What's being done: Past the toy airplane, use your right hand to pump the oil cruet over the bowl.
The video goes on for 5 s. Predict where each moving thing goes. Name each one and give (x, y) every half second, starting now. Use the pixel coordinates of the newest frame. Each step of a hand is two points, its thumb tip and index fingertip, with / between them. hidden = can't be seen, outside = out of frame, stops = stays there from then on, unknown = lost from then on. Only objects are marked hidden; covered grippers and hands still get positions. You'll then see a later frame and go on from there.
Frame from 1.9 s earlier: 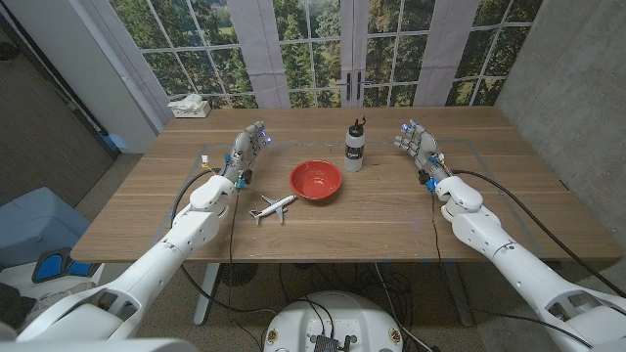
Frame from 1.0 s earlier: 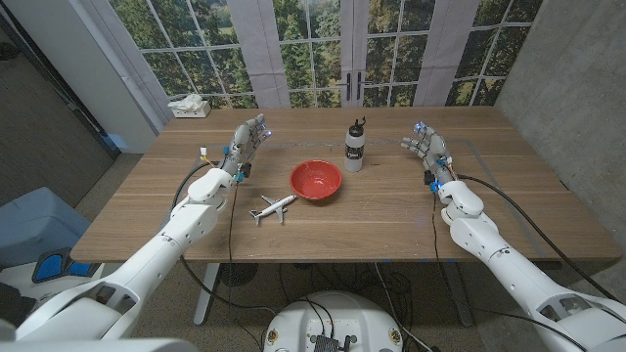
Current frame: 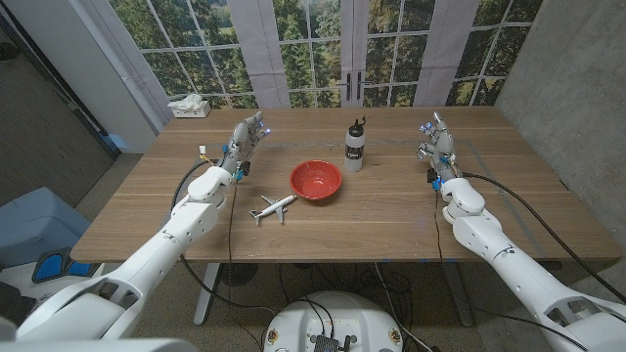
left robot hand: (270, 131)/(261, 112) (270, 130)/(261, 112) (268, 130)/(259, 113) (266, 131)/(257, 113) (265, 131)/(256, 114) (263, 132)/(254, 114) (262, 133)/(252, 114) stops
right robot hand: (420, 157)/(421, 128) (416, 160)/(419, 132) (410, 163)/(412, 135) (404, 166)/(406, 137) (397, 169)/(398, 139) (389, 170)/(388, 140) (381, 171)/(379, 141) (373, 173)/(369, 144) (365, 168)/(363, 145) (356, 152)/(363, 142) (350, 148)/(359, 142)

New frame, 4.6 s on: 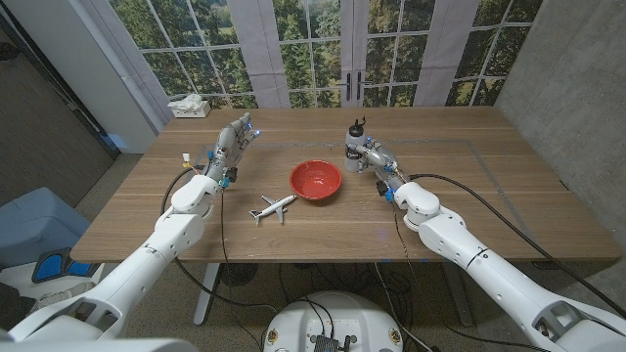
translucent oil cruet with black cap: (354, 148) (354, 148) (354, 148) (353, 147) (351, 146) (351, 145) (355, 142) (360, 140) (363, 140) (370, 145) (377, 150)
right robot hand: (354, 149)/(363, 142) (349, 148)/(358, 142) (343, 147)/(353, 143) (342, 147)/(350, 142) (342, 147)/(348, 142) (342, 146)/(348, 141) (346, 144)/(352, 139) (351, 142)/(356, 137) (355, 142)/(359, 137) (362, 147)/(366, 142) (368, 152)/(373, 147)

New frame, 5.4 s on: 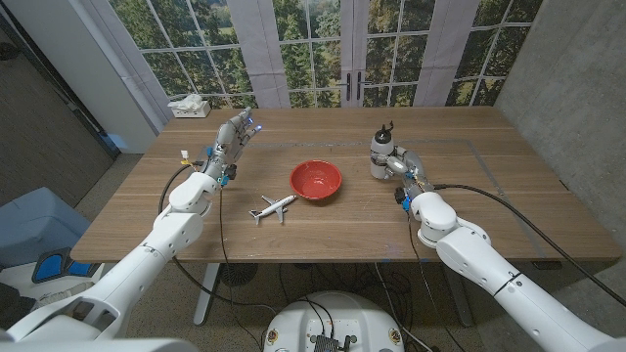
translucent oil cruet with black cap: (381, 154) (383, 155) (379, 154) (373, 152) (367, 150) (362, 148) (359, 147) (355, 146) stops
right robot hand: (373, 155)/(378, 150) (375, 158)/(379, 152) (371, 159)/(377, 151) (364, 158)/(371, 148) (358, 156)/(365, 145) (353, 155)/(360, 142) (352, 155)/(356, 141) (350, 155)/(352, 140) (349, 154)/(350, 138) (348, 157)/(347, 141) (346, 157)/(344, 141)

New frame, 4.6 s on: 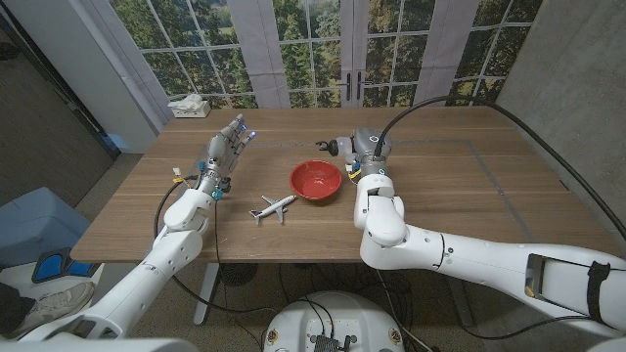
translucent oil cruet with black cap: (352, 147) (350, 144) (349, 142) (348, 141) (347, 141) (343, 142) (341, 143) (343, 140) (346, 139) (349, 137) (350, 133)
right robot hand: (347, 157)/(346, 142) (345, 157)/(344, 140) (344, 156)/(341, 139) (343, 155)/(339, 139) (342, 155)/(338, 140) (339, 155)/(335, 140) (338, 155)/(334, 140) (339, 154)/(334, 137) (340, 154)/(337, 136) (342, 154)/(339, 133) (342, 154)/(341, 130)

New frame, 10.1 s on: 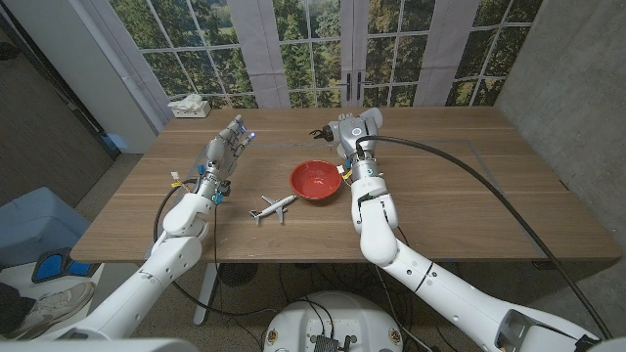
translucent oil cruet with black cap: (349, 127) (351, 124) (355, 122) (364, 121) (373, 119) (381, 120) (388, 126) (395, 131) (400, 135) (406, 138) (411, 142)
left robot hand: (254, 134)/(241, 116) (254, 133)/(241, 115) (255, 131)/(242, 114) (256, 128)/(244, 110) (258, 125)/(246, 106) (260, 123)/(248, 104) stops
right robot hand: (340, 152)/(341, 121) (342, 148)/(345, 118) (345, 145)/(349, 115) (353, 139)/(359, 113) (361, 134)/(370, 112) (369, 132)/(379, 113) (378, 134)/(386, 119) (387, 136)/(394, 125) (392, 137)/(399, 128) (396, 139)/(405, 132) (401, 140)/(410, 135)

